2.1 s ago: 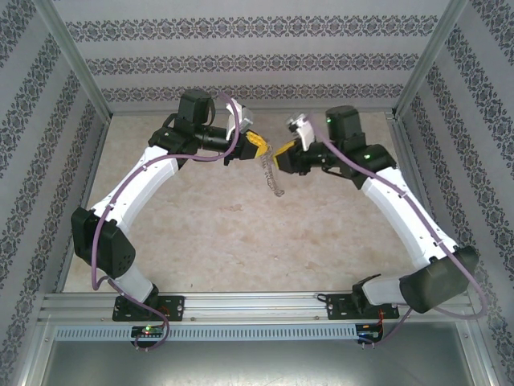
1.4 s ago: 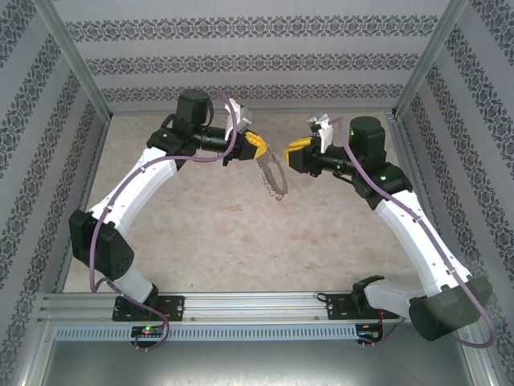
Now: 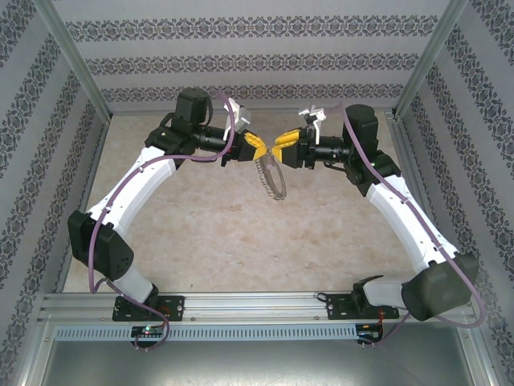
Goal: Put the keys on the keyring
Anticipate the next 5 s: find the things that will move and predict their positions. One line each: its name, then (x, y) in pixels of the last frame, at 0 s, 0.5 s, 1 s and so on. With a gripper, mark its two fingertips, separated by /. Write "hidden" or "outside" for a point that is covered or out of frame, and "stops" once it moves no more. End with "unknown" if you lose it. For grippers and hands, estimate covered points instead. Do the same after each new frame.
robot's left gripper: (265, 150)/(265, 150) (265, 150)/(265, 150) (265, 150)/(265, 150) (264, 150)/(264, 151) (250, 133)/(252, 145) (253, 138)/(253, 146) (255, 145)/(254, 151) (259, 152)/(258, 157) (261, 155)/(260, 160) (262, 158)/(260, 164) (265, 159)/(263, 166)
robot's right gripper: (273, 150)/(276, 143) (269, 151)/(271, 144) (269, 147)/(269, 147) (268, 148)/(268, 148) (271, 146)/(271, 145) (270, 140)/(270, 140) (264, 151)/(264, 151) (266, 154)/(266, 153) stops

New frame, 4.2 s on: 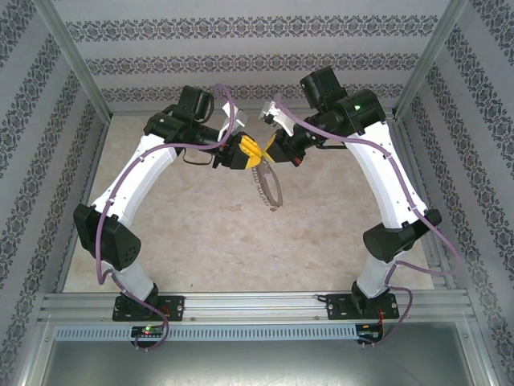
robot's left gripper: (261, 156)/(259, 161) (264, 160)/(262, 166) (265, 157)/(263, 164) (266, 157)/(266, 158) (268, 158)/(267, 158) (267, 154)/(267, 154) stops
robot's right gripper: (265, 156)/(265, 155) (264, 155)/(264, 155) (264, 155)/(264, 155) (264, 153)/(264, 153) (278, 143)/(282, 138) (280, 158)/(282, 155) (258, 170)/(259, 168) (277, 164)/(280, 160) (279, 155)/(281, 150) (270, 155)/(272, 151) (269, 150)/(269, 150)

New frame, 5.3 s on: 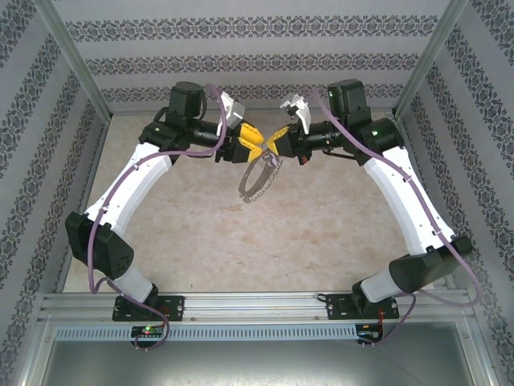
large metal keyring with small rings: (260, 175) (266, 174) (267, 183) (263, 187) (263, 183) (268, 181) (275, 184) (273, 182) (270, 175) (268, 175) (257, 178)
small purple key: (270, 160) (271, 164) (271, 169) (270, 170) (270, 171) (273, 169) (276, 165) (276, 165) (273, 167) (272, 163) (266, 165)
robot's left gripper: (262, 141)/(261, 151) (255, 143)/(253, 151) (259, 152)/(258, 159) (265, 158)/(264, 163) (265, 160)/(265, 160) (267, 159)/(267, 159) (270, 157)/(270, 157) stops
robot's right gripper: (268, 145)/(268, 145) (267, 152)/(267, 152) (269, 157)/(269, 156) (268, 157)/(268, 157) (268, 158)/(268, 158) (265, 153)/(270, 144) (290, 154)/(298, 146) (280, 161)/(285, 154) (276, 166)/(280, 160) (276, 169)/(280, 163) (272, 170)/(274, 167)

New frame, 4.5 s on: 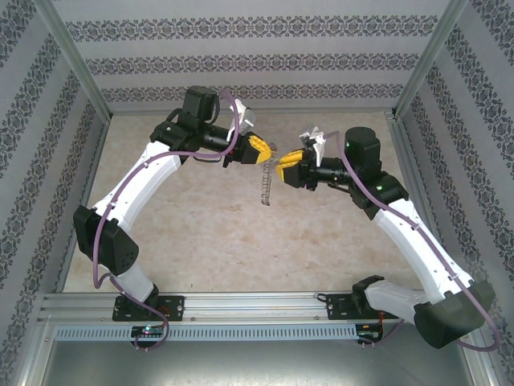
large metal keyring with small rings: (268, 175) (257, 179) (249, 177) (256, 166) (270, 184) (271, 181) (268, 185) (266, 183) (266, 178) (269, 180) (269, 182)
small purple key: (272, 163) (266, 165) (261, 166) (265, 164) (272, 168) (271, 168) (272, 170) (271, 168) (270, 165) (272, 168) (272, 169)
robot's left gripper: (270, 155)/(270, 155) (270, 154)/(270, 155) (269, 155)/(269, 155) (270, 153)/(270, 153) (270, 154)/(270, 154) (270, 154)/(270, 154) (270, 154)/(270, 154) (266, 143)/(266, 152) (259, 144)/(258, 154) (260, 153)/(259, 159) (264, 156)/(263, 161)
robot's right gripper: (276, 169)/(280, 163) (272, 170)/(273, 167) (267, 169)/(267, 169) (260, 177)/(263, 170) (288, 163)/(292, 155) (276, 161)/(279, 155) (271, 159)/(273, 155) (272, 148)/(272, 148) (267, 151)/(267, 150) (270, 156)/(270, 156) (270, 156)/(270, 156)

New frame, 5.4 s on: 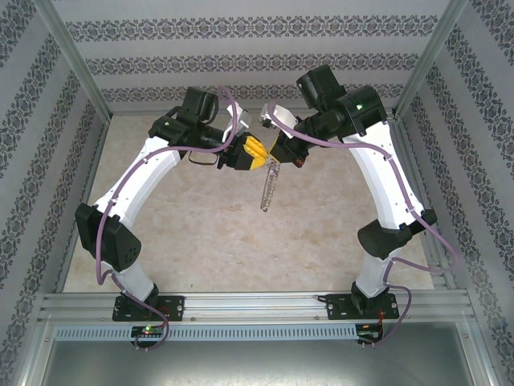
large metal keyring with small rings: (270, 183) (271, 184) (271, 178) (270, 178) (269, 178) (267, 178) (267, 178) (266, 177) (266, 177) stops
small purple key: (273, 170) (273, 168) (275, 166) (275, 165) (274, 165) (273, 165) (272, 164) (270, 163) stops
robot's left gripper: (266, 157)/(265, 162) (267, 156)/(264, 164) (265, 152)/(264, 161) (268, 146)/(267, 156) (268, 152)/(268, 153) (268, 151)/(267, 159) (256, 149)/(256, 158) (263, 151)/(262, 158) (265, 151)/(264, 159) (248, 146)/(249, 154) (258, 147)/(258, 155)

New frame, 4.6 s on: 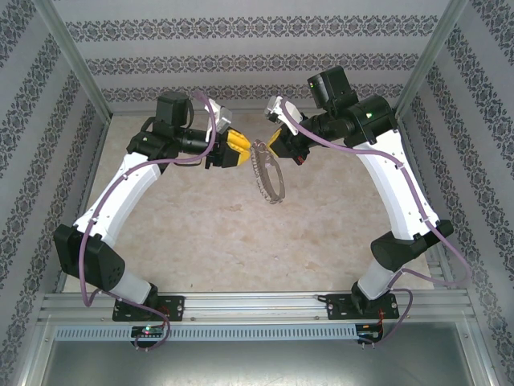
large metal keyring with small rings: (267, 171) (266, 173) (265, 176) (268, 173) (271, 170) (269, 168) (280, 159) (277, 162) (268, 167) (266, 180) (271, 182)
small purple key: (267, 158) (269, 161) (270, 163) (271, 162) (271, 161) (270, 166) (279, 152) (281, 153) (279, 158) stops
robot's left gripper: (250, 147)/(250, 155) (260, 147)/(259, 155) (268, 148)/(267, 155) (268, 152)/(268, 152) (271, 149)/(271, 149) (272, 147)/(272, 147) (273, 141)/(273, 141) (273, 140)/(273, 140) (275, 142)/(275, 142) stops
robot's right gripper: (269, 148)/(269, 148) (269, 148)/(269, 148) (268, 149)/(268, 149) (267, 151)/(269, 148) (293, 149)/(297, 144) (272, 155)/(274, 153) (268, 160)/(272, 155) (294, 149)/(297, 143) (283, 150)/(286, 142) (279, 150)/(281, 143) (279, 146)/(279, 145)

